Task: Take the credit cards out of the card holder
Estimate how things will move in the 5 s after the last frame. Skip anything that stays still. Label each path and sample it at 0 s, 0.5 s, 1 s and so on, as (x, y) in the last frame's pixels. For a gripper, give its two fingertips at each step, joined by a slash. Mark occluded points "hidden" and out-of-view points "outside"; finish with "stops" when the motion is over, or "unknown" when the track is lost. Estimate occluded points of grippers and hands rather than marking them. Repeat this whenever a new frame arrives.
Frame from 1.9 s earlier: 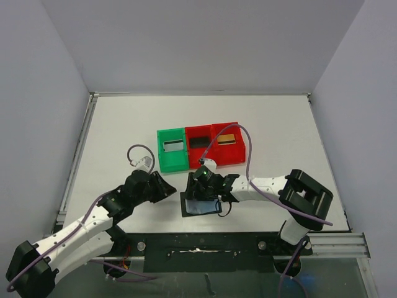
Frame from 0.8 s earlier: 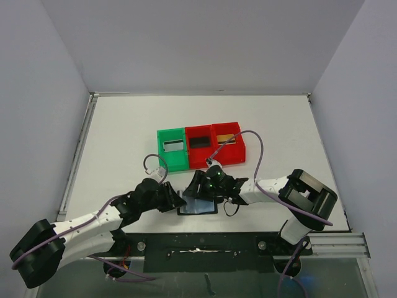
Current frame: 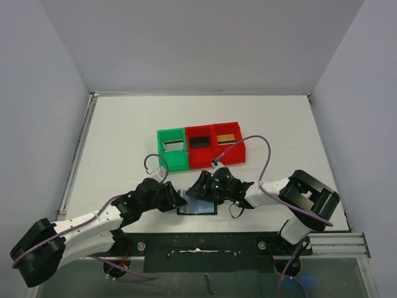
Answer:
robot's left gripper: (183, 204)/(187, 202) (185, 201)/(188, 200) (185, 203)/(189, 202) (188, 202)/(192, 202) (189, 202)/(191, 202) (188, 202)/(190, 201) (179, 205)/(182, 205) (188, 197)/(194, 196) (196, 204)/(198, 203) (197, 204)/(199, 203) (208, 201)/(214, 201)
robot's right gripper: (187, 194)/(193, 197) (189, 195)/(194, 198) (189, 194)/(194, 198) (190, 195)/(195, 198) (190, 195)/(196, 198) (192, 194)/(197, 198) (193, 195)/(198, 198) (193, 195)/(198, 198) (193, 195)/(198, 199) (197, 187)/(207, 192) (215, 189)/(224, 194)

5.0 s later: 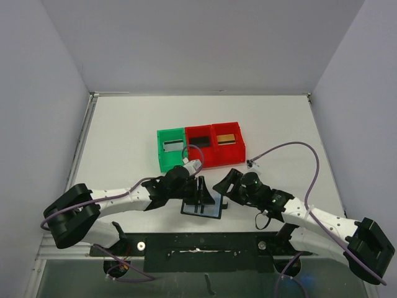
silver card with black stripe: (207, 204) (207, 204) (207, 204) (207, 204) (206, 203) (205, 203) (204, 203) (205, 202) (205, 202) (202, 197) (196, 188)
robot's left gripper: (208, 202)/(214, 202) (194, 197)/(200, 196) (198, 201)/(204, 199) (201, 203)/(204, 202) (203, 204)/(203, 204) (200, 203)/(200, 203) (199, 203)/(199, 203) (199, 203)/(200, 202) (201, 203)/(201, 203) (197, 196)/(197, 196) (192, 190)/(192, 190)
robot's right gripper: (214, 188)/(224, 194) (212, 194)/(216, 196) (210, 202)/(213, 204) (210, 202)/(213, 204) (210, 202)/(213, 203) (211, 202)/(213, 203) (211, 200)/(215, 202) (208, 200)/(211, 202) (210, 200)/(213, 202) (209, 198)/(214, 201) (211, 182)/(217, 186)

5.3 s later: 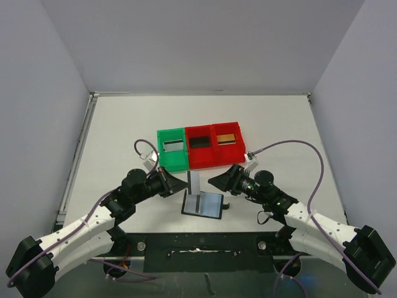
silver card with black stripe: (194, 183) (198, 181) (200, 181) (201, 180) (204, 176) (205, 165) (194, 153) (175, 139) hidden hidden hidden
robot's left gripper: (189, 184)/(189, 184) (193, 181)/(193, 181) (194, 182)/(194, 182) (194, 182)/(194, 182) (179, 174)/(188, 171) (149, 163)/(165, 160) (112, 161)/(127, 153) (106, 165)/(120, 155) stops
robot's right gripper: (209, 180)/(215, 183) (203, 180)/(206, 181) (202, 179)/(202, 179) (202, 181)/(202, 181) (206, 175)/(206, 175) (205, 169)/(205, 169) (197, 155)/(197, 155) (174, 140)/(174, 140) (172, 142)/(172, 142) (172, 141)/(172, 141) (172, 146)/(172, 139)

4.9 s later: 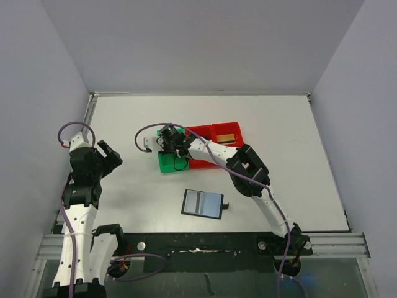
robot's left gripper: (103, 165)/(118, 154) (103, 165)/(118, 154) (106, 164)/(120, 155) (141, 163)/(152, 160) (179, 190)/(187, 190) (185, 196)/(191, 196) (186, 201)/(191, 201) (188, 205)/(190, 205) (190, 198)/(193, 198) (192, 203)/(193, 203) (192, 203)/(193, 203)
robot's right gripper: (173, 144)/(173, 141) (173, 148)/(174, 139) (172, 142)/(179, 129) (204, 175)/(215, 175) (198, 187)/(204, 189) (194, 198)/(198, 200) (196, 203)/(200, 205) (199, 203)/(202, 205) (201, 203)/(203, 204) (200, 201)/(203, 202) (203, 202)/(203, 202)

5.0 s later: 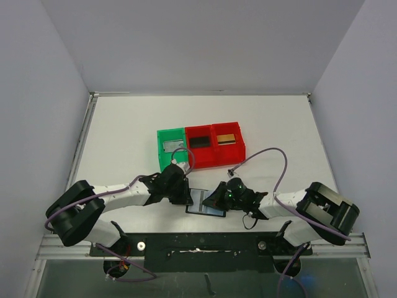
silver card with black stripe: (198, 201) (203, 201) (207, 201) (207, 201) (207, 202) (207, 202) (207, 201) (208, 200) (212, 199) (215, 193) (213, 195)
robot's left gripper: (192, 203)/(193, 203) (192, 203)/(193, 203) (190, 199)/(195, 199) (200, 198)/(203, 198) (200, 202)/(201, 202) (201, 202)/(201, 202) (200, 202)/(201, 202) (200, 202)/(200, 202) (194, 200)/(197, 200) (189, 192)/(196, 193) (194, 203)/(196, 203)
robot's right gripper: (203, 202)/(203, 202) (209, 202)/(209, 202) (213, 204)/(213, 204) (213, 204)/(213, 204) (213, 202)/(215, 204) (211, 201)/(212, 202) (211, 200)/(211, 201) (213, 199)/(213, 199) (216, 199)/(216, 199) (221, 191)/(221, 191) (216, 198)/(216, 198)

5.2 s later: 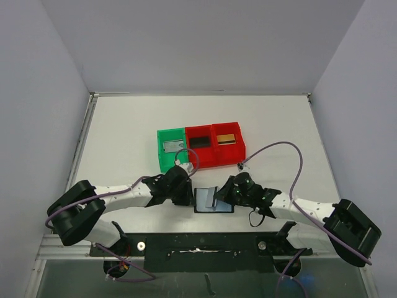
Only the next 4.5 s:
silver card with black stripe: (212, 197) (220, 186) (217, 175) (207, 172) (193, 157) hidden hidden hidden hidden hidden
robot's left gripper: (195, 203)/(196, 203) (193, 200)/(193, 200) (170, 181)/(180, 180) (131, 163)/(150, 158) (112, 160)/(130, 153) (107, 161)/(126, 153) (104, 161)/(123, 152) stops
robot's right gripper: (214, 196)/(214, 196) (222, 186)/(222, 186) (220, 176)/(220, 176) (210, 174)/(210, 174) (194, 158)/(194, 158) (175, 143)/(175, 143) (172, 142)/(172, 142) (172, 142)/(172, 142) (173, 144)/(173, 143) (174, 148)/(174, 139)

